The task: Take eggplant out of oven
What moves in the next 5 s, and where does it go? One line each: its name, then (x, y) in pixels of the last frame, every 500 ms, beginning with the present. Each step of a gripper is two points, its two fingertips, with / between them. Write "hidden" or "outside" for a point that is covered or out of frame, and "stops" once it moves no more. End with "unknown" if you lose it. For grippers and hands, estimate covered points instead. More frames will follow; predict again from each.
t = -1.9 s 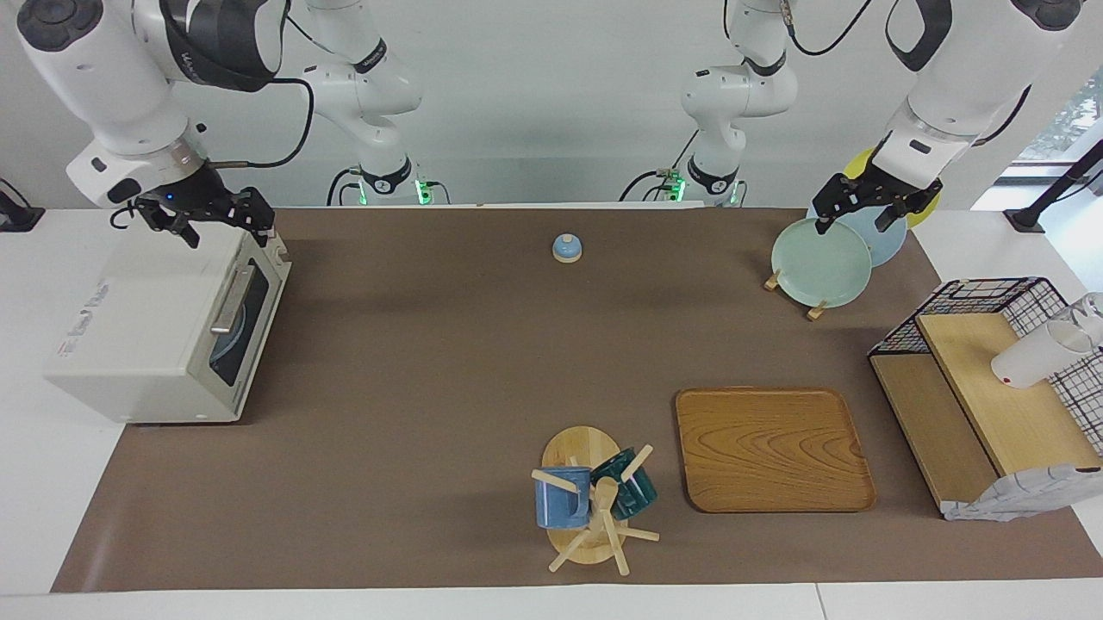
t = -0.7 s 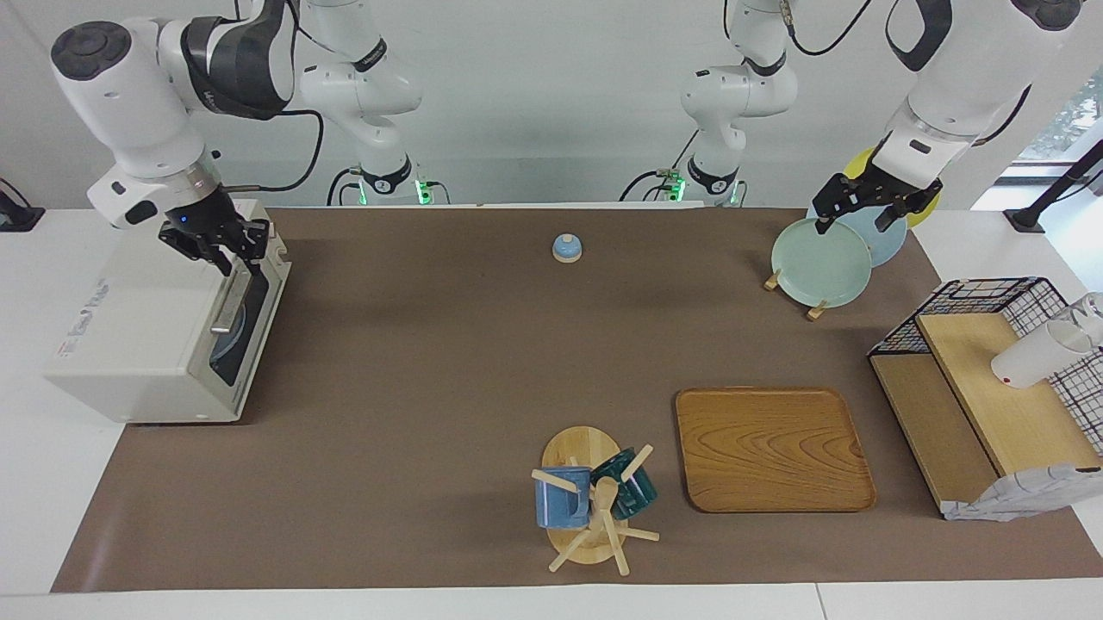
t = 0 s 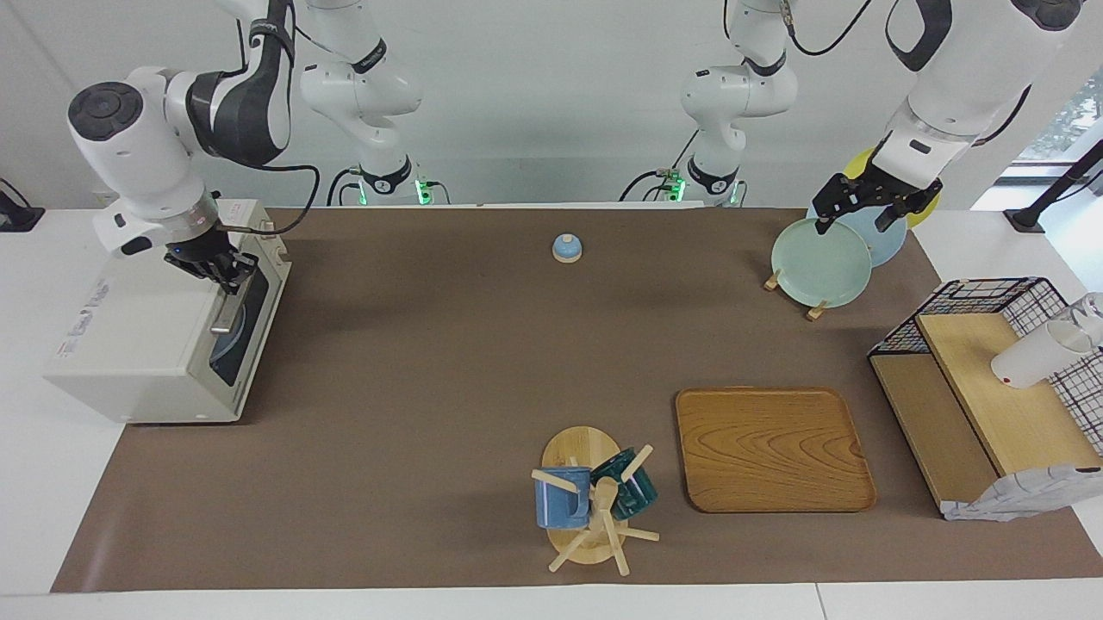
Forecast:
toaster oven door: (250, 325) (250, 325) (270, 332) (299, 346) stops
light blue plate: (224, 331) (224, 331) (224, 331) (237, 329) (243, 330) (245, 331) (245, 331) (254, 330) (322, 324) (426, 323) (540, 332)
dark purple eggplant: hidden hidden (219, 324) (230, 340) (237, 343) (238, 343) (238, 342) (248, 340) (312, 330) (415, 326) (529, 332)
robot's right gripper: (232, 288)/(233, 288) (233, 294)/(234, 294) (295, 317)/(295, 317) (344, 356)/(345, 356) (347, 360)/(347, 360) (325, 343)/(347, 344) (283, 322)/(304, 326) (290, 332)/(299, 333) (340, 319)/(342, 319) (470, 305)/(471, 305) (595, 332)/(596, 332)

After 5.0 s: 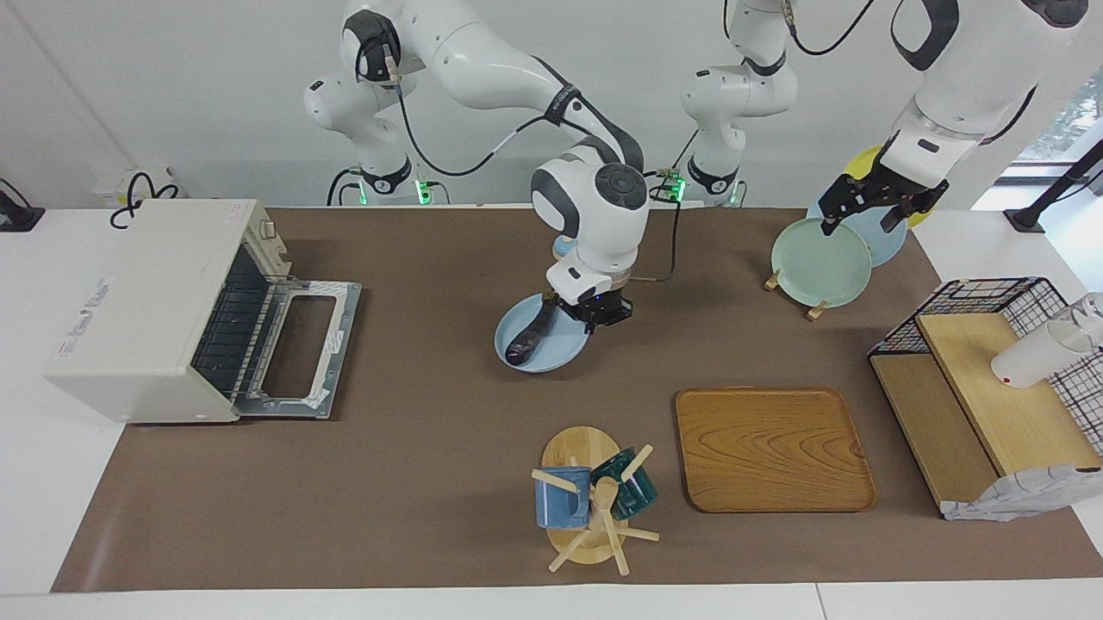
toaster oven door: (302, 348) (302, 348) (302, 348) (302, 348) (302, 348) (302, 348) (286, 339) (257, 327) stops
dark purple eggplant: (531, 332) (549, 330) (567, 327) (565, 326) (564, 326) (564, 327) (566, 328) (638, 334) (762, 372) (781, 448) (777, 458)
robot's left gripper: (834, 231)/(889, 227) (834, 238)/(889, 234) (790, 249)/(846, 250) (628, 278)/(677, 274) (555, 323)/(590, 302) (550, 342)/(578, 316) (557, 338)/(567, 329) (625, 338)/(639, 331) (758, 375)/(773, 371) (770, 447)/(786, 444) (770, 449)/(793, 446)
robot's right gripper: (597, 331)/(599, 331) (600, 331)/(608, 333) (491, 338)/(499, 340) (404, 349)/(405, 349) (357, 355)/(357, 355) (347, 355)/(348, 355) (330, 339)/(331, 339) (265, 309)/(266, 309) (245, 274)/(246, 274) (240, 251)/(264, 251) (225, 245)/(285, 244)

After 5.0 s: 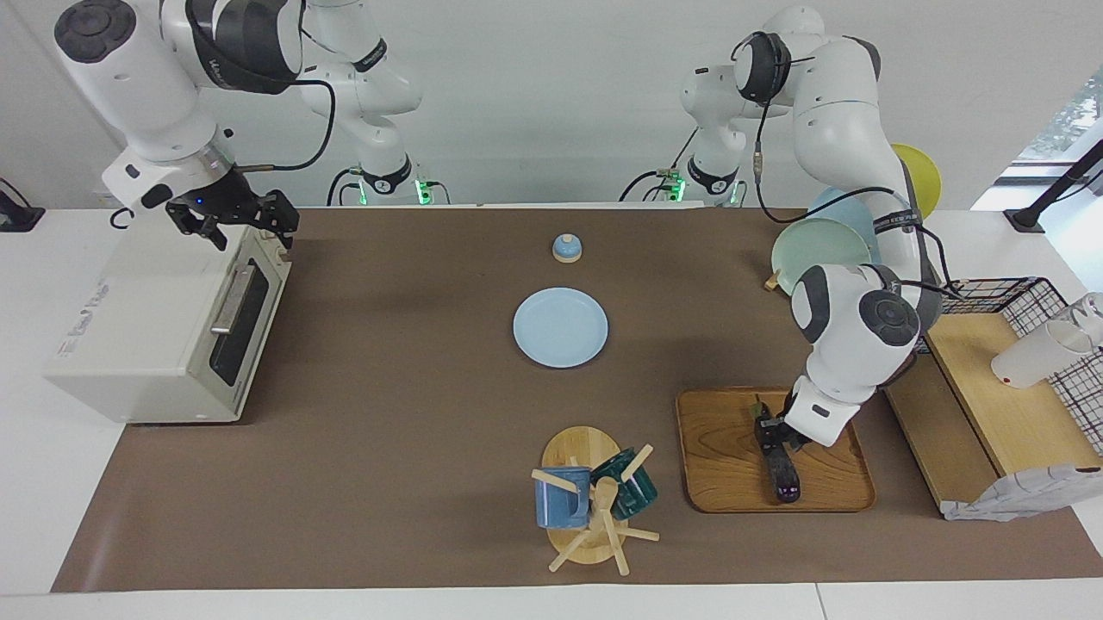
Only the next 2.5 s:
robot's left gripper: (769, 449)/(794, 446) (787, 428)/(837, 421) (823, 307)/(880, 300) (814, 232)/(870, 224) stops

